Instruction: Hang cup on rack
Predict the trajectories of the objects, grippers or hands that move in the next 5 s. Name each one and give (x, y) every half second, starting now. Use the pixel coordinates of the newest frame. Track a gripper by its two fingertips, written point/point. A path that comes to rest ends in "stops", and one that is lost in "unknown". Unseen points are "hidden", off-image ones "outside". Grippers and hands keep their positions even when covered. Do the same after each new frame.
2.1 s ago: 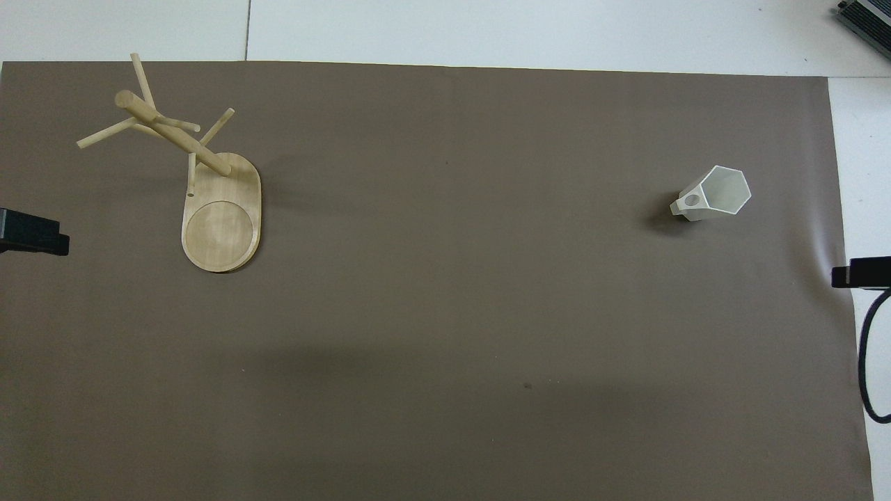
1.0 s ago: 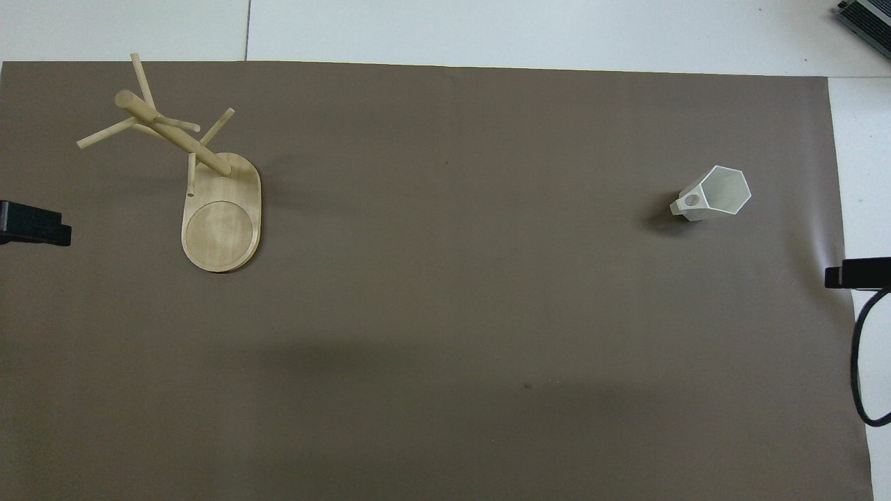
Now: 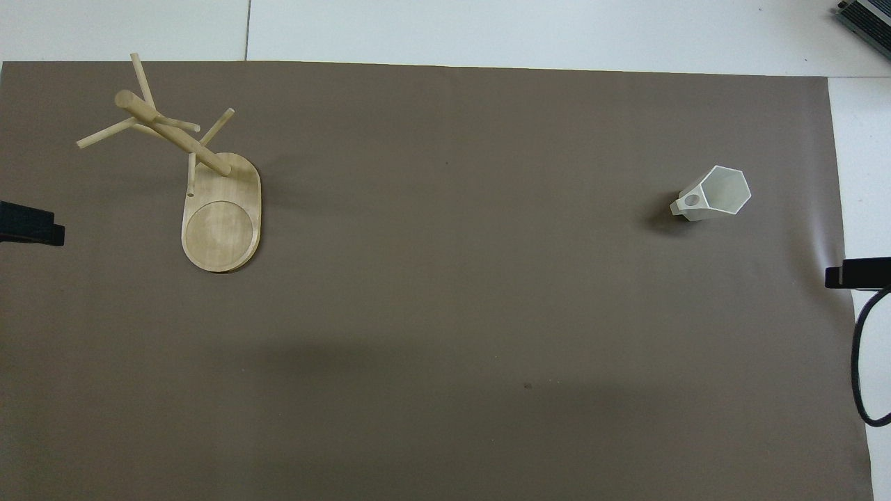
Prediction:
robot's right gripper: outside/(833, 277) outside/(833, 277) outside/(833, 277) outside/(833, 277) outside/(833, 277) outside/(833, 277) outside/(833, 277) outside/(842, 310) (880, 287)/(806, 284) (832, 224)/(769, 227) (807, 204)/(750, 210)

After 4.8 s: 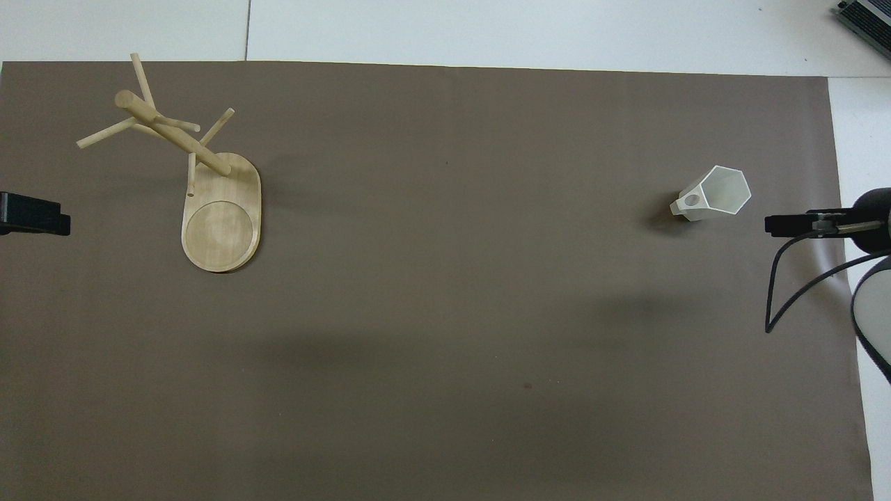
white faceted cup: (713, 193) (713, 193) (713, 193) (714, 196) (715, 209) (710, 212) (653, 203) (570, 165) (461, 160) (382, 157) (328, 171)
robot's left gripper: (63, 224)/outside (61, 221)/outside (65, 220)/outside (61, 217)/outside (61, 217)/outside (61, 217)/outside (62, 217)/outside (84, 230)/(2, 232) (109, 254)/(31, 256) (131, 246)/(55, 247) (157, 234)/(86, 239)
robot's right gripper: (820, 208)/(761, 214) (782, 198)/(730, 202) (776, 198)/(726, 202) (756, 199)/(734, 201) (741, 198)/(739, 198) (737, 206)/(735, 206) (687, 198)/(686, 197) (598, 173)/(597, 172) (494, 179)/(493, 177) (402, 176)/(401, 174) (346, 205)/(345, 202)

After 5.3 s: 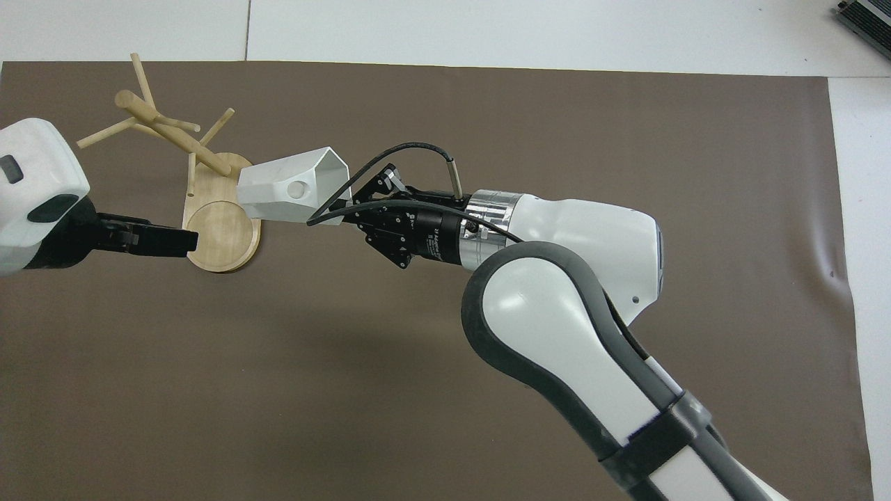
white faceted cup: (295, 188) (299, 186) (303, 184) (303, 184) (307, 181) (309, 180) (309, 180) (309, 180) (310, 178) (310, 176) (308, 170)
robot's left gripper: (189, 239)/(122, 226) (167, 257)/(123, 200) (182, 247)/(154, 177) (230, 236)/(218, 166) (256, 236)/(245, 163) (271, 222)/(253, 150) (279, 218)/(259, 149) (289, 218)/(267, 149) (291, 209)/(273, 157) stops
robot's right gripper: (334, 210)/(333, 208) (337, 210)/(336, 208) (340, 208)/(339, 205) (342, 206)/(341, 204) (343, 205)/(342, 203) (345, 203)/(344, 201) (345, 203)/(344, 201) (345, 203)/(344, 201) (347, 202)/(346, 199) (347, 202)/(346, 199) (351, 212)/(344, 187)

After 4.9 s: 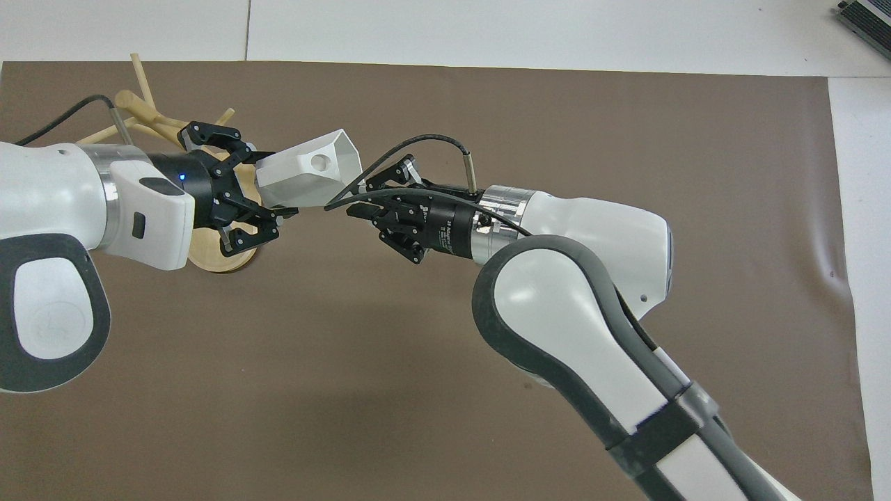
white faceted cup: (309, 171) (298, 163) (277, 154) (264, 149) (258, 145) (252, 145) (240, 142) (233, 143) (224, 144) (217, 145) (212, 145)
robot's left gripper: (288, 206)/(268, 157) (282, 202)/(261, 155) (254, 192)/(230, 147) (247, 185)/(217, 147) (261, 190)/(226, 163) (264, 183)/(227, 170) (257, 178)/(220, 173) (250, 177)/(214, 176) (245, 174)/(210, 174) (239, 177)/(205, 181) (234, 176)/(201, 183)
robot's right gripper: (350, 209)/(345, 190) (361, 228)/(345, 169) (400, 211)/(373, 164) (498, 178)/(454, 170) (609, 179)/(565, 195) (697, 183)/(648, 206) (786, 223)/(728, 227) (844, 250)/(778, 246) outside/(821, 253) (890, 262)/(818, 257) outside/(834, 252)

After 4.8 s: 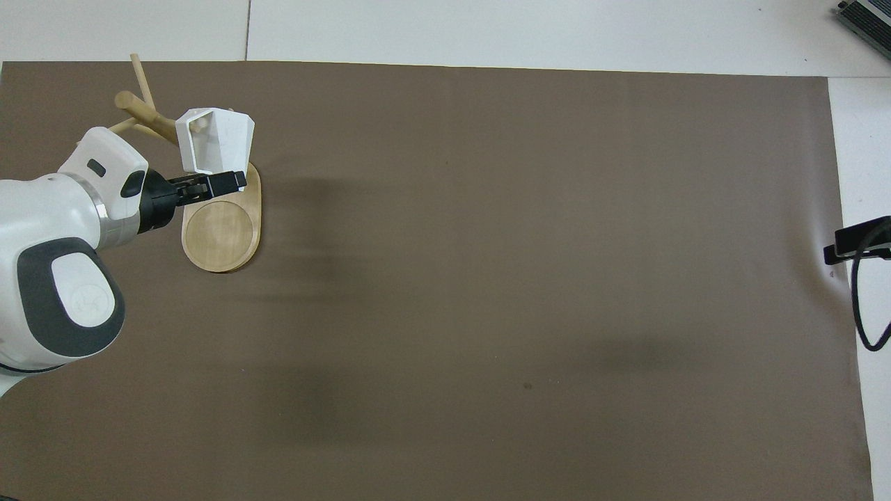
white faceted cup: (216, 145) (203, 146) (199, 146) (200, 130) (200, 133) stops
robot's left gripper: (239, 176)/(206, 182) (218, 175)/(186, 185) (219, 174)/(187, 185) (222, 176)/(184, 189) (217, 178)/(171, 191) (143, 222)/(77, 221) (85, 257)/(3, 249) (93, 255)/(12, 246) (92, 228)/(12, 220) (96, 205)/(16, 196) (95, 233)/(14, 225)

